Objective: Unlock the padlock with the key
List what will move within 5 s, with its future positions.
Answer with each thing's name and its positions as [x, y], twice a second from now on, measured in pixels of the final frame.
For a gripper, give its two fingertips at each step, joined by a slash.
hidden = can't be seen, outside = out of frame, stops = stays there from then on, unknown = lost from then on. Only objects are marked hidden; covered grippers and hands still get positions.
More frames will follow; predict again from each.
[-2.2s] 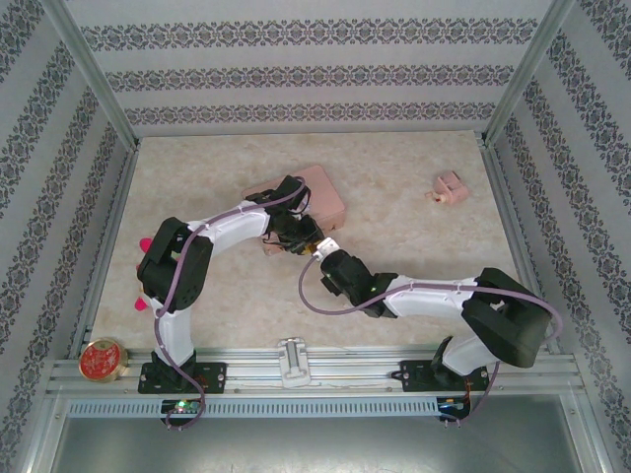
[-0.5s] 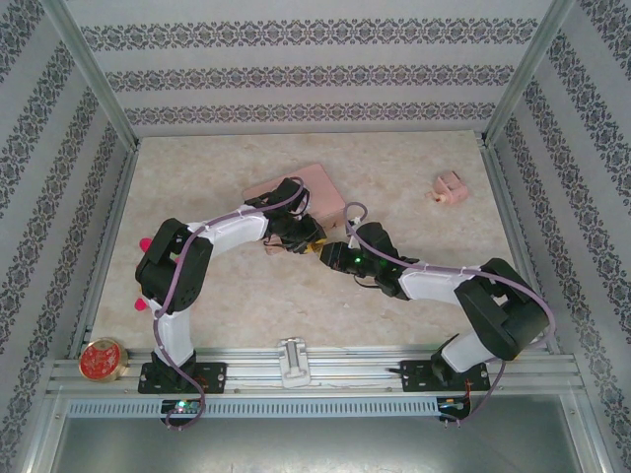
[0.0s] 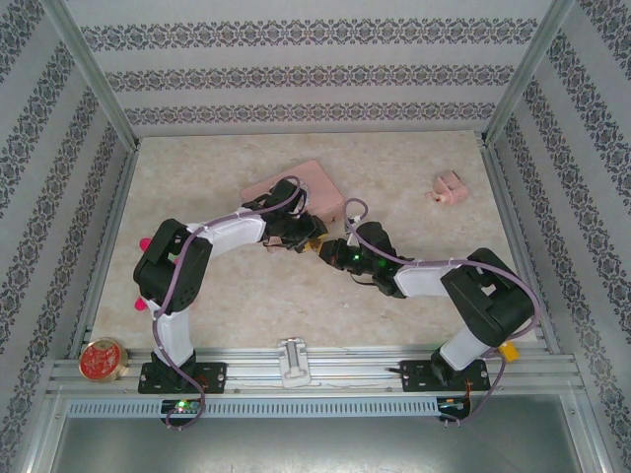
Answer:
robot's left gripper: [314, 244]/[325, 236] [306, 250]/[319, 237] [312, 237]/[320, 226] [314, 234]/[320, 225] [314, 232]/[317, 227] [313, 231]/[316, 228] [310, 232]/[312, 230] [306, 237]/[308, 235] stops
robot's right gripper: [318, 250]/[318, 250] [318, 245]/[319, 245] [318, 244]/[318, 244] [318, 241]/[318, 241] [317, 239]/[318, 240] [318, 239]/[320, 240] [321, 241]/[327, 244] [322, 242]/[328, 241] [312, 254]/[319, 250] stops

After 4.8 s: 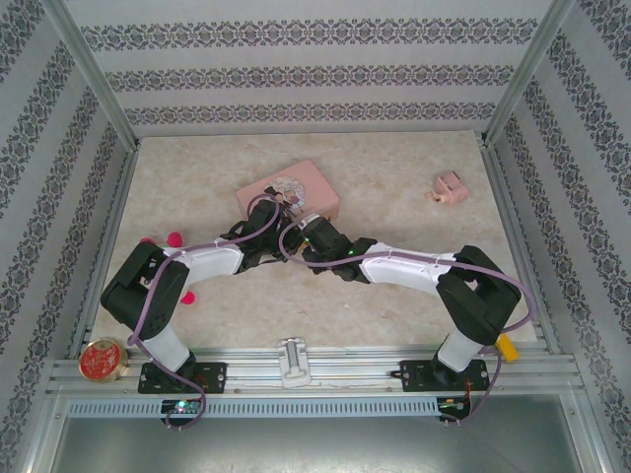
pink box with cartoon couple: [288, 201] [286, 199] [285, 197] [283, 196] [281, 195] [277, 192] [276, 192] [277, 192] [278, 192] stops
brass padlock: [305, 236] [305, 232] [306, 231] [306, 230] [307, 228] [309, 223] [305, 226] [295, 229] [294, 229] [294, 228] hidden
small metal key: hidden hidden [314, 241] [312, 240] [314, 237] [317, 233] [310, 238] [292, 243] [292, 243] [292, 243] hidden
robot's left gripper: [306, 238]/[307, 237] [305, 237]/[306, 235] [306, 234]/[307, 232] [304, 231]/[305, 231] [304, 233]/[309, 226] [296, 232]/[308, 215] [284, 234]/[304, 213] [260, 225]/[284, 205] [237, 211]/[268, 195] [233, 205]/[262, 192] [235, 194]/[263, 183]
robot's right gripper: [311, 252]/[317, 248] [312, 249]/[312, 249] [312, 245]/[312, 245] [309, 242]/[309, 243] [310, 238]/[310, 238] [314, 233]/[314, 233] [313, 233]/[314, 233] [309, 249]/[315, 249] [309, 243]/[320, 243] [291, 232]/[311, 229] [285, 234]/[305, 228]

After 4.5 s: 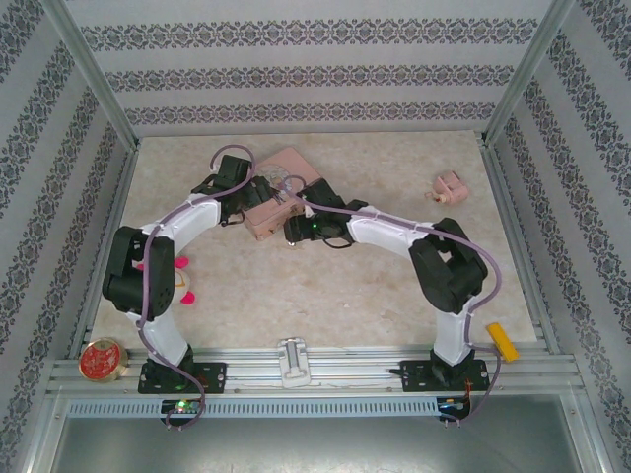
pink box with cartoon couple: [278, 192] [281, 189] [285, 187] [287, 185] [287, 185] [288, 185] [289, 185] [298, 195] [304, 199] stops
brass padlock: [294, 228] hidden hidden hidden [307, 220] [308, 219] [310, 219] [314, 231] [317, 236] stops
small metal key: [292, 243] hidden hidden hidden [310, 237] hidden hidden hidden hidden hidden [316, 256]
robot's left gripper: [232, 205]/[262, 192] [235, 194]/[263, 183] [240, 190]/[265, 181] [241, 189]/[264, 181] [241, 189]/[264, 181] [241, 190]/[264, 181] [241, 193]/[265, 185] [241, 192]/[268, 184] [246, 221]/[277, 215] stops
robot's right gripper: [290, 232]/[311, 229] [285, 234]/[305, 228] [292, 232]/[309, 228] [304, 231]/[322, 228] [304, 228]/[322, 226] [312, 228]/[321, 227] [314, 229]/[319, 228] [319, 243]/[323, 243] [317, 250]/[322, 250] stops

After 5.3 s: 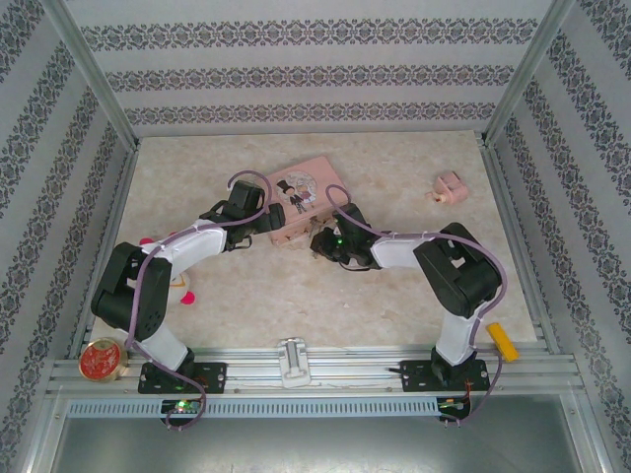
pink box with cartoon couple: [302, 198] [300, 197] [297, 196] [295, 194] [294, 193] [294, 193] [294, 193] [294, 193] [295, 192] [299, 189] [307, 183]
brass padlock: [317, 236] [314, 234] [313, 233] [313, 228] [315, 225] [319, 220] [328, 215] [344, 221] [369, 233] [387, 243] [388, 247]
small metal key: [314, 255] [312, 251] [310, 245] [311, 240] [311, 236] [314, 230] [321, 225] [324, 229] hidden hidden [389, 265]
robot's left gripper: [244, 222]/[276, 216] [244, 222]/[276, 215] [244, 222]/[275, 215] [244, 221]/[276, 215] [244, 222]/[276, 215] [246, 222]/[277, 215] [246, 222]/[277, 215] [234, 227]/[261, 219] [237, 205]/[265, 189] [257, 203]/[276, 192] [261, 192]/[281, 186]
robot's right gripper: [314, 245]/[318, 247] [311, 241]/[314, 244] [310, 236]/[313, 238] [311, 231]/[313, 234] [310, 228]/[313, 231] [315, 221]/[317, 224] [320, 213]/[322, 216] [333, 227]/[335, 229] [363, 243]/[367, 245] [386, 255]/[391, 256] [386, 257]/[391, 256]

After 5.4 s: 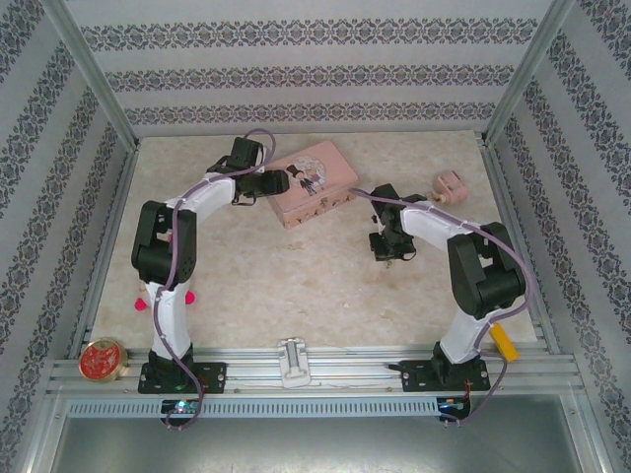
pink box with cartoon couple: [311, 182] [322, 182] [330, 181] stops
robot's left gripper: [265, 189]/[284, 186] [278, 178]/[295, 179] [281, 180]/[302, 181] [259, 162]/[288, 163] [218, 189]/[252, 191] [194, 221]/[230, 219] [185, 226]/[222, 222] [178, 223]/[214, 220] [185, 219]/[219, 218] [197, 216]/[228, 220] [194, 216]/[226, 219]
robot's right gripper: [384, 258]/[388, 257] [378, 247]/[391, 246] [380, 238]/[396, 238] [396, 230]/[421, 234] [419, 230]/[455, 241] [430, 231]/[465, 246] [448, 238]/[478, 259] [455, 241]/[485, 264] [446, 236]/[479, 254] [435, 234]/[470, 245] [430, 232]/[466, 240]

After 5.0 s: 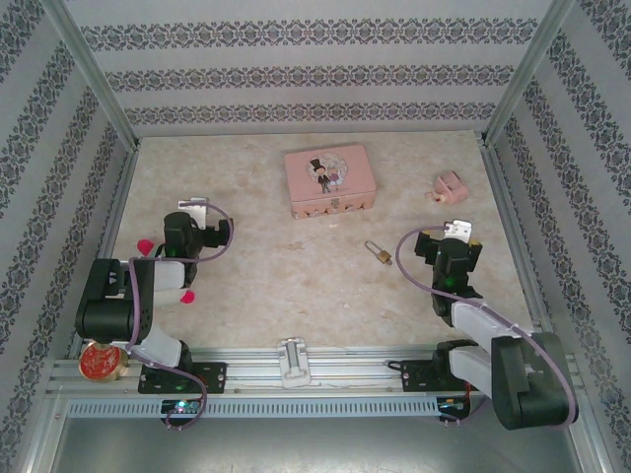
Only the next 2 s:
robot's right gripper: [430, 232]/[466, 240] [427, 222]/[462, 229] [411, 223]/[445, 225] [410, 213]/[444, 214] [406, 215]/[439, 214]

